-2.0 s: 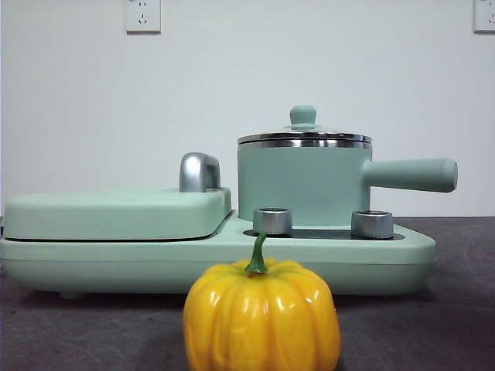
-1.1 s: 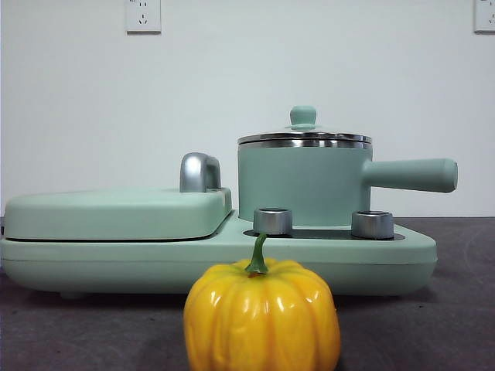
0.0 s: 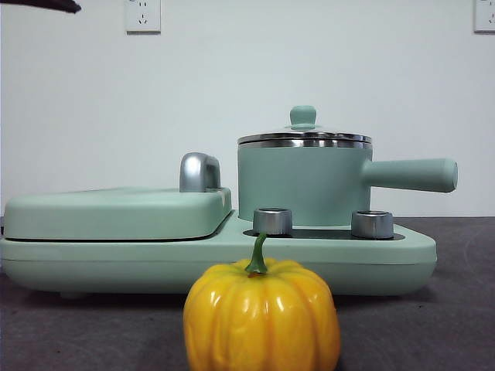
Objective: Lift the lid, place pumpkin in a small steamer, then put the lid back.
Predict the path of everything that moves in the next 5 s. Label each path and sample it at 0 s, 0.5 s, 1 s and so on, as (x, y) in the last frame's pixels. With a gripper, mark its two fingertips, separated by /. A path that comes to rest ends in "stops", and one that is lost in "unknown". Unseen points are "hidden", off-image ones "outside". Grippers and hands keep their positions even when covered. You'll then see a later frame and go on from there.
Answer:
glass lid with green knob: (304, 130) (304, 130) (304, 130) (304, 130) (304, 130) (304, 130) (304, 128) (264, 97) (171, 23) (136, 19) (134, 28)
left gripper: (78, 10)/(101, 0) (125, 38)/(159, 0) (204, 64)/(249, 18) (245, 86)/(295, 57) (279, 118)/(334, 99) (284, 127)/(328, 121) (292, 122)/(316, 120) (253, 86)/(276, 83) (161, 12)/(183, 12) (126, 7)/(149, 5) (123, 16)/(147, 14)
right gripper: outside outside outside outside outside outside outside outside (251, 0)/(316, 63) (191, 149)/(293, 188) (191, 271)/(299, 270)

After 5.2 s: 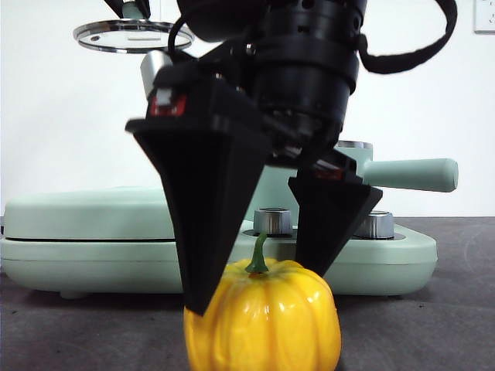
glass lid with green knob: (134, 32) (133, 33) (133, 33) (133, 33) (132, 33) (132, 33) (132, 34) (157, 29) (243, 63) (293, 100) (307, 122)
yellow toy pumpkin: (261, 317) (259, 318) (265, 247) (287, 153) hidden hidden hidden hidden hidden hidden hidden
left gripper: (123, 19)/(147, 18) (122, 20)/(147, 19) (122, 20)/(147, 19) (122, 20)/(146, 19) (121, 20)/(146, 19) (121, 20)/(146, 19) (121, 20)/(146, 19) (144, 13)/(170, 12) (227, 47)/(255, 44) (277, 87)/(305, 83) (292, 112)/(319, 109)
right gripper: (195, 312)/(303, 297) (189, 335)/(291, 308) (201, 249)/(293, 243) (244, 148)/(314, 154) (265, 145)/(321, 149) (261, 171)/(318, 176) (265, 96)/(326, 109) outside outside outside outside

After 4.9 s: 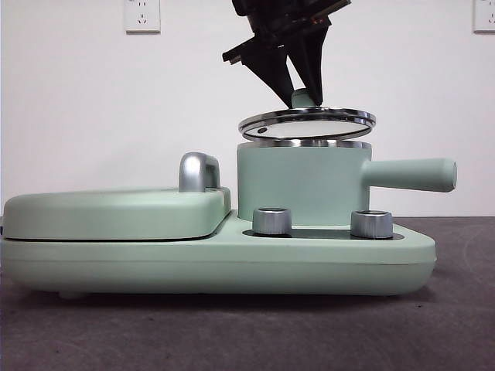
glass lid with green knob: (307, 120) (308, 128) (303, 130) stops
left gripper: (292, 108)/(319, 104) (295, 122)/(319, 120) (290, 124)/(315, 122) (272, 82)/(322, 61) (256, 42)/(329, 5) outside outside outside outside outside outside

